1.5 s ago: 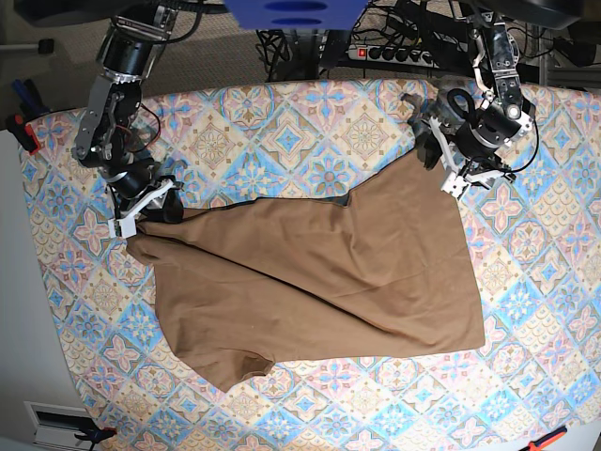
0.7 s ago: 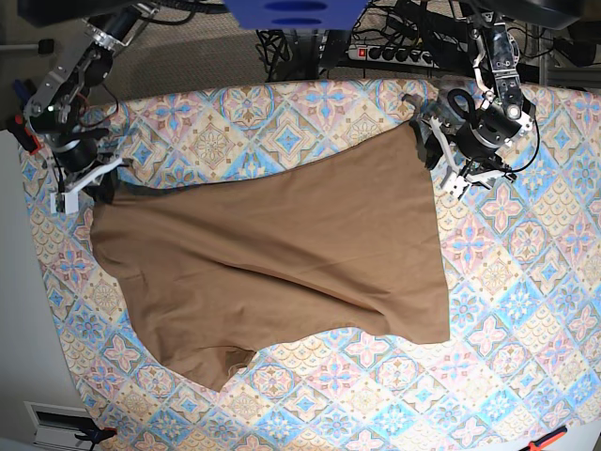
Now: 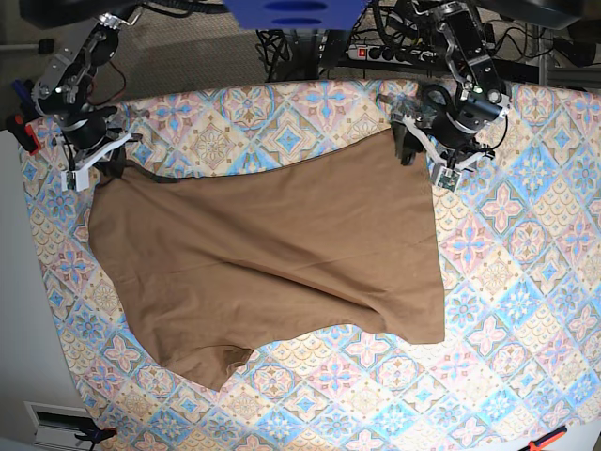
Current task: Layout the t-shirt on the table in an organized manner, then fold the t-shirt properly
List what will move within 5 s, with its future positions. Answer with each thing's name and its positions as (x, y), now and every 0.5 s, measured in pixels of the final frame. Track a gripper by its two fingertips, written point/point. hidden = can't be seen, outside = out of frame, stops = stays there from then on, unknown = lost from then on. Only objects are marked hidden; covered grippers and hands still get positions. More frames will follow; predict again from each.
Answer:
brown t-shirt: (275, 251) (275, 251) (275, 251) (275, 251) (274, 253) (273, 255) (274, 250) (276, 244) (276, 242) (284, 246) (288, 253)
robot's left gripper: (435, 183)/(409, 174) (451, 155)/(425, 150) (407, 158)/(382, 151) (417, 159)/(393, 153) (411, 171)/(388, 169) (409, 164)/(407, 164) (442, 157)/(440, 157) (455, 153)/(453, 152) (462, 155)/(460, 155) (474, 159)/(472, 159) (486, 184)/(484, 183)
robot's right gripper: (119, 162)/(119, 162) (120, 159)/(119, 159) (131, 160)/(131, 160) (137, 159)/(137, 159) (145, 154)/(145, 154) (145, 150)/(145, 150) (142, 140)/(142, 140) (140, 137)/(140, 137) (140, 137)/(140, 137) (139, 164)/(138, 164) (136, 188)/(136, 188)

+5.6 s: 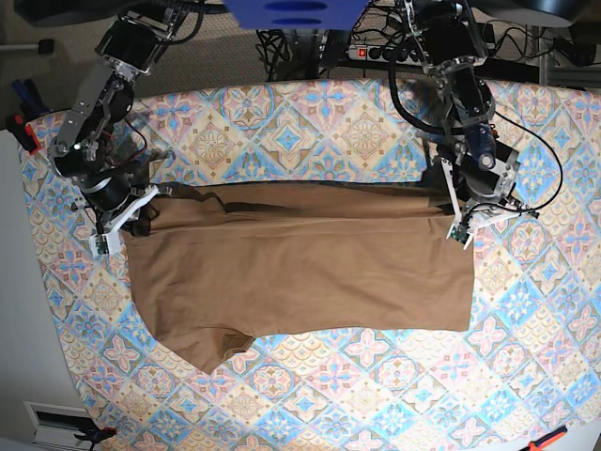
robot's left gripper: (481, 212)/(479, 211) (473, 222)/(471, 221) (466, 229)/(464, 227) (462, 227)/(460, 225) (458, 213)/(457, 211) (465, 237)/(463, 235) (460, 227)/(458, 226) (464, 219)/(462, 218) (465, 221)/(460, 217) (472, 229)/(455, 216) (469, 238)/(448, 230)
robot's right gripper: (143, 218)/(143, 218) (151, 209)/(151, 209) (158, 196)/(158, 196) (167, 221)/(167, 221) (172, 216)/(172, 216) (178, 235)/(178, 235) (184, 231)/(184, 231) (182, 255)/(181, 255) (188, 250)/(184, 250) (186, 261)/(164, 261) (122, 250)/(102, 243)

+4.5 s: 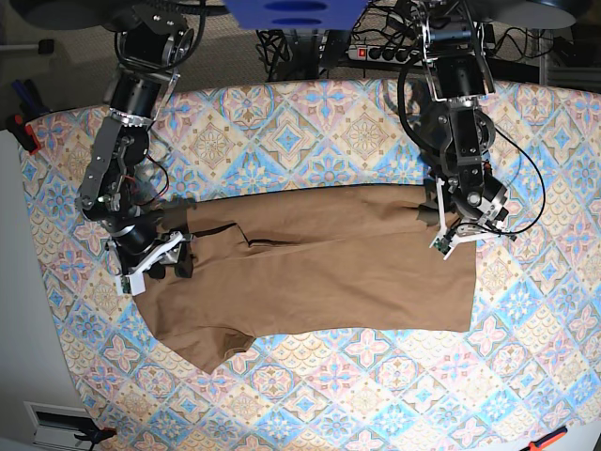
brown t-shirt: (297, 266) (297, 266) (297, 267) (297, 267) (297, 267) (297, 267) (297, 267) (297, 267) (297, 266) (298, 263) (297, 250)
robot's left gripper: (472, 229)/(455, 216) (469, 238)/(448, 230) (469, 228)/(448, 220) (472, 227)/(451, 219) (515, 222)/(483, 222) (503, 193)/(476, 194) (490, 200)/(466, 204) (489, 208)/(467, 214) (478, 208)/(476, 209) (476, 199)/(475, 199) (477, 184)/(476, 184)
robot's right gripper: (186, 261)/(164, 261) (122, 250)/(102, 243) (145, 223)/(126, 215) (154, 218)/(137, 210) (155, 218)/(138, 210) (155, 218)/(138, 210) (155, 218)/(138, 209) (155, 217)/(138, 209) (150, 210)/(147, 209) (147, 207)/(146, 206) (144, 189)/(143, 189)

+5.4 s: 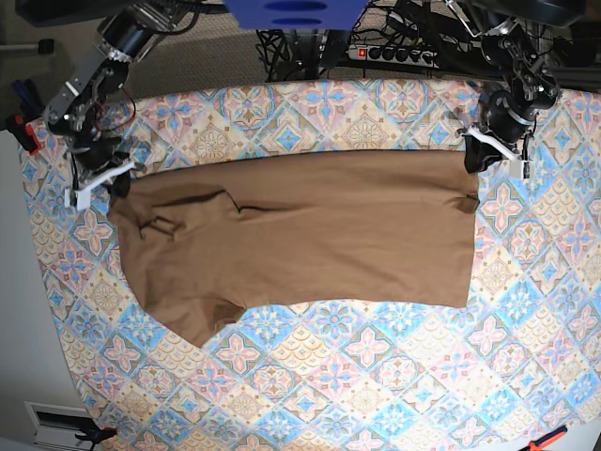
brown t-shirt: (291, 236) (294, 220) (292, 209) (295, 195) (292, 186) (292, 182) (298, 177) (303, 175) stops
robot's left gripper: (481, 170)/(480, 170) (483, 150)/(481, 150) (482, 142)/(480, 141) (484, 126)/(482, 126) (485, 122)/(483, 122) (485, 117)/(483, 116) (489, 115)/(479, 114) (497, 113)/(486, 111) (515, 123)/(488, 119) (515, 159)/(487, 158) (504, 201)/(474, 199)
robot's right gripper: (126, 179)/(125, 178) (132, 159)/(131, 159) (128, 145)/(127, 144) (128, 133)/(127, 132) (129, 121)/(128, 120) (128, 120)/(128, 120) (121, 126)/(117, 125) (119, 125)/(114, 124) (123, 128)/(110, 124) (118, 134)/(105, 131) (110, 208)/(95, 208)

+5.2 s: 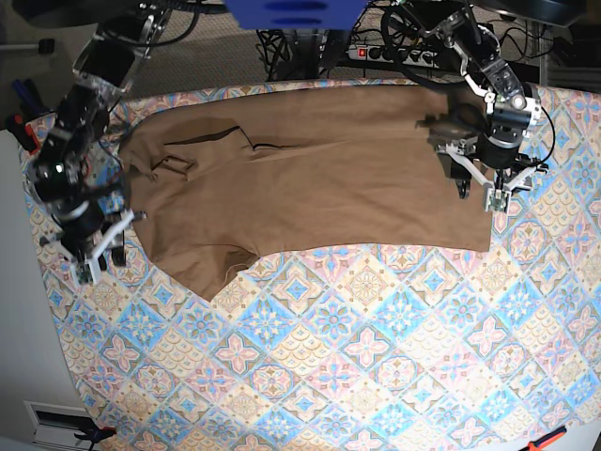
robot's left gripper: (494, 211)/(465, 206) (493, 219)/(463, 213) (493, 217)/(463, 212) (493, 218)/(463, 212) (497, 236)/(467, 230) (531, 248)/(505, 248) (518, 243)/(495, 243) (491, 246)/(474, 244) (484, 243)/(482, 243) (483, 229)/(482, 229) (484, 230)/(482, 230)
robot's right gripper: (118, 246)/(103, 248) (168, 247)/(154, 251) (163, 254)/(150, 256) (176, 260)/(164, 263) (187, 259)/(175, 263) (188, 258)/(176, 262) (188, 258)/(176, 262) (188, 258)/(176, 262) (182, 258)/(182, 258) (182, 247)/(182, 247) (165, 245)/(165, 245)

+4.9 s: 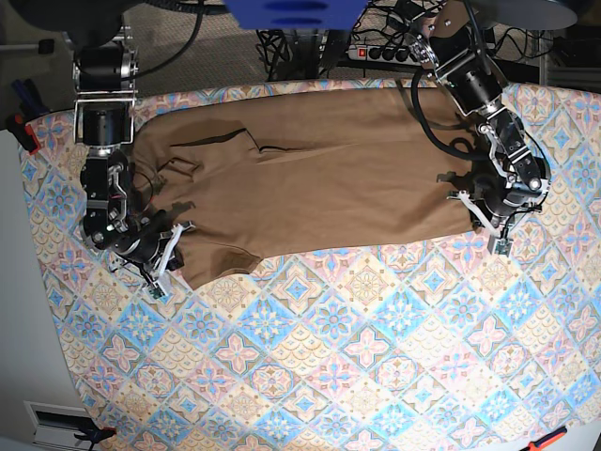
brown t-shirt: (306, 175) (307, 173) (307, 167) (308, 160) (308, 154) (306, 147) (304, 144) (303, 143) (302, 143) (303, 140) (303, 133)
robot's left gripper: (482, 229)/(480, 229) (489, 232)/(487, 232) (493, 220)/(492, 220) (492, 209)/(491, 209) (502, 214)/(500, 214) (498, 197)/(497, 197) (498, 186)/(496, 186) (494, 178)/(492, 178) (498, 188)/(497, 187) (498, 178)/(497, 178) (498, 172)/(497, 172)
robot's right gripper: (169, 251)/(169, 251) (162, 247)/(161, 247) (143, 254)/(142, 254) (131, 220)/(131, 220) (135, 210)/(134, 211) (133, 191)/(132, 191) (128, 173)/(128, 173) (129, 171)/(128, 171) (129, 166)/(128, 166) (122, 164)/(121, 164) (140, 132)/(139, 132)

